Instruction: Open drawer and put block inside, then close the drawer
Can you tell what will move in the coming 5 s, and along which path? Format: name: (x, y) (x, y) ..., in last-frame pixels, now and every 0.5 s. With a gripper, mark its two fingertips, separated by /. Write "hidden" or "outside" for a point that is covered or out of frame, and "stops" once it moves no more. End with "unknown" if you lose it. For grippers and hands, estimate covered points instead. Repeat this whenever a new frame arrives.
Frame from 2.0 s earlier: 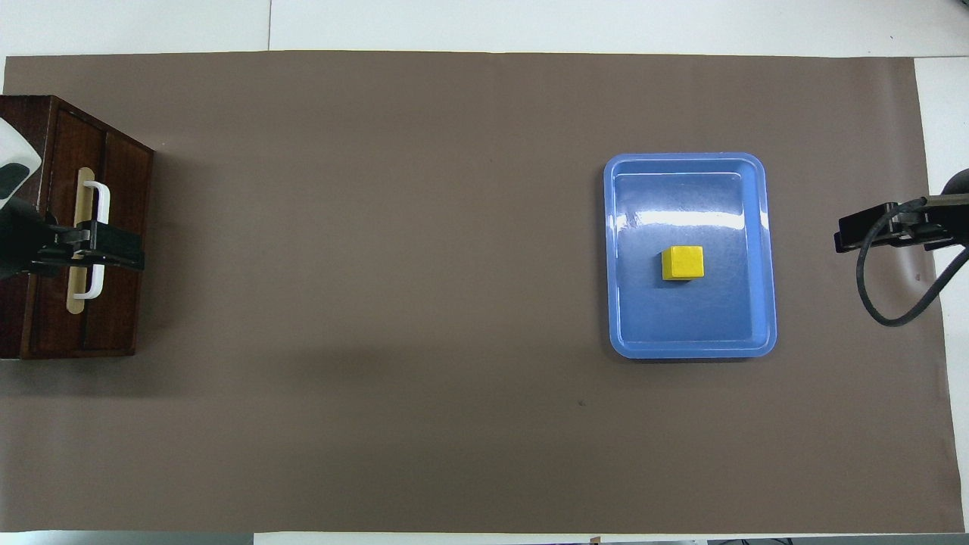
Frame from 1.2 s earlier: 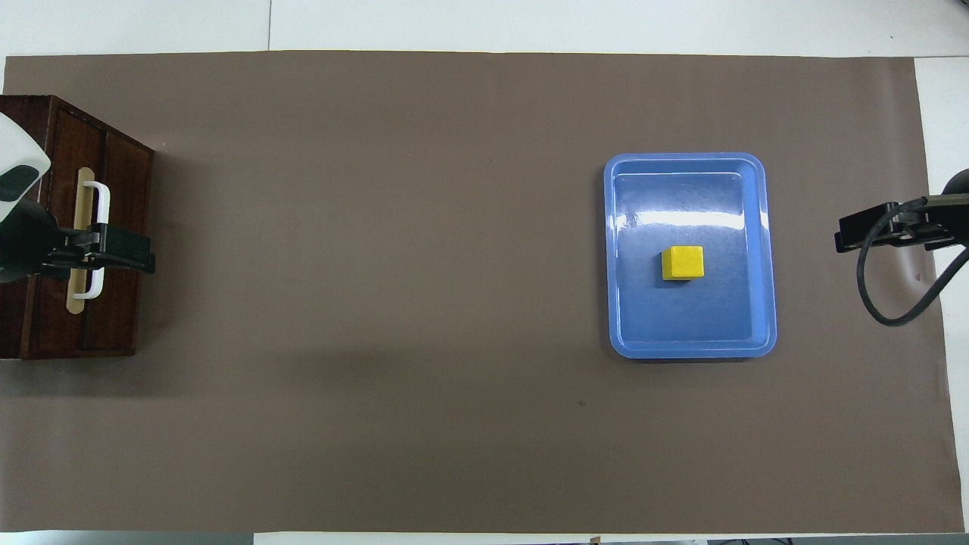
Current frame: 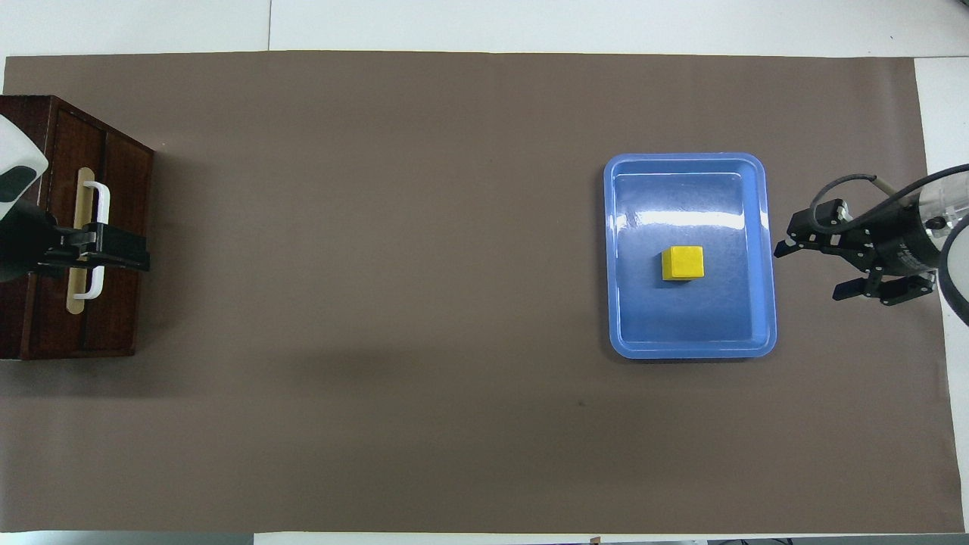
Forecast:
yellow block: (683, 263) (683, 263) (683, 263) (683, 263) (683, 263) (683, 263) (683, 264) (680, 268) (675, 258) (639, 240) (550, 241)
wooden drawer with white handle: (64, 235) (64, 235) (64, 235) (64, 235) (64, 235) (65, 235) (82, 235) (111, 235) stops
robot's left gripper: (139, 259)/(57, 264) (138, 243)/(56, 242) (156, 217)/(81, 202) (164, 209)/(95, 187) (157, 220)/(89, 199) (164, 222)/(97, 204) (216, 215)/(150, 201) (259, 222)/(196, 208) (263, 210)/(194, 209) (331, 220)/(269, 249) (393, 219)/(368, 282)
robot's right gripper: (835, 291)/(780, 252) (768, 297)/(741, 241) (736, 295)/(716, 241) (722, 280)/(707, 228) (711, 289)/(697, 237) (704, 291)/(690, 239) (701, 293)/(687, 241) (693, 283)/(685, 253) (693, 274)/(685, 243) (638, 237)/(628, 203) (553, 257)/(544, 220)

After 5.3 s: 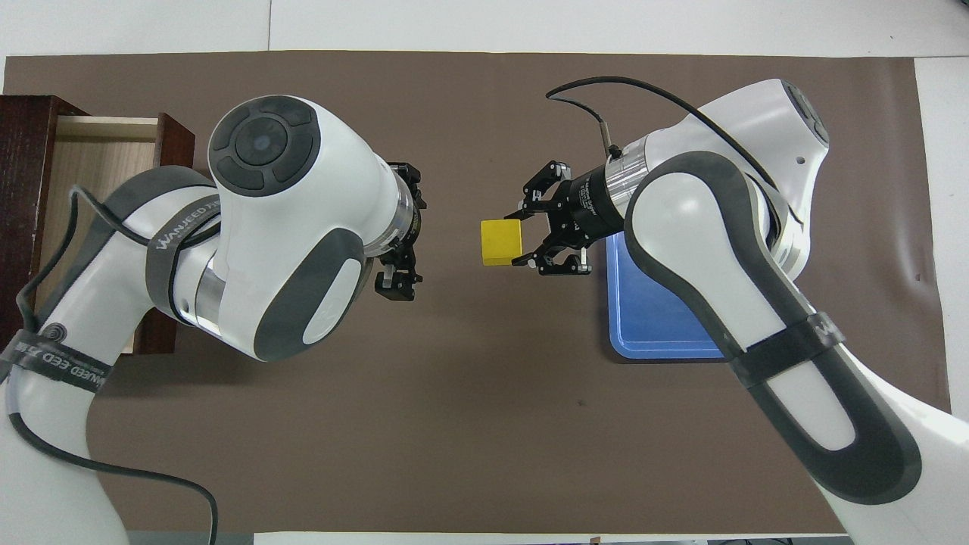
yellow block: (501, 242) (491, 241) (491, 241) (493, 241) (498, 243) (494, 247) (319, 215) (132, 199) (103, 224) hidden hidden
robot's left gripper: (420, 204)/(417, 272) (462, 221)/(471, 285) (477, 220)/(489, 280) (482, 228)/(488, 266) (484, 229)/(490, 267) (471, 231)/(475, 269) (306, 192)/(296, 233) (103, 178)/(82, 216) (116, 212)/(102, 251) (129, 178)/(119, 246) (201, 203)/(196, 266)
robot's right gripper: (516, 260)/(509, 223) (505, 260)/(499, 222) (505, 260)/(500, 223) (508, 261)/(503, 224) (508, 261)/(502, 220) (520, 261)/(512, 197) (618, 250)/(596, 184) (749, 258)/(696, 211) (867, 243)/(792, 230) (924, 248)/(840, 255) (927, 243)/(846, 251)

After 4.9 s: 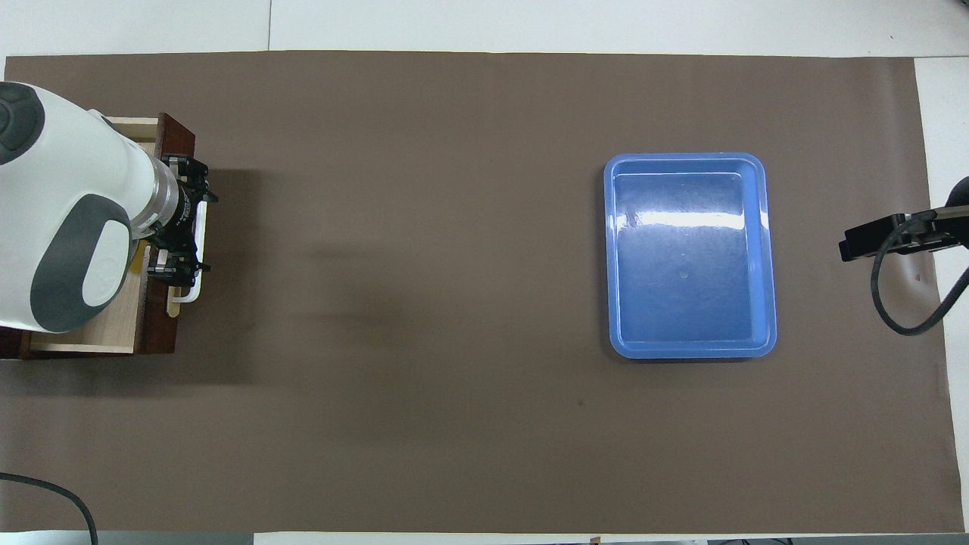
wooden drawer with white handle: (111, 235) (105, 235) (79, 235) (64, 235) stops
robot's left gripper: (207, 199)/(200, 262) (161, 197)/(160, 260) (99, 190)/(96, 254) (63, 190)/(57, 254) (114, 186)/(64, 243) (157, 237)/(79, 263) (174, 258)/(95, 279) (164, 270)/(84, 283) (158, 272)/(78, 286) (155, 272)/(75, 286) (144, 271)/(64, 286)

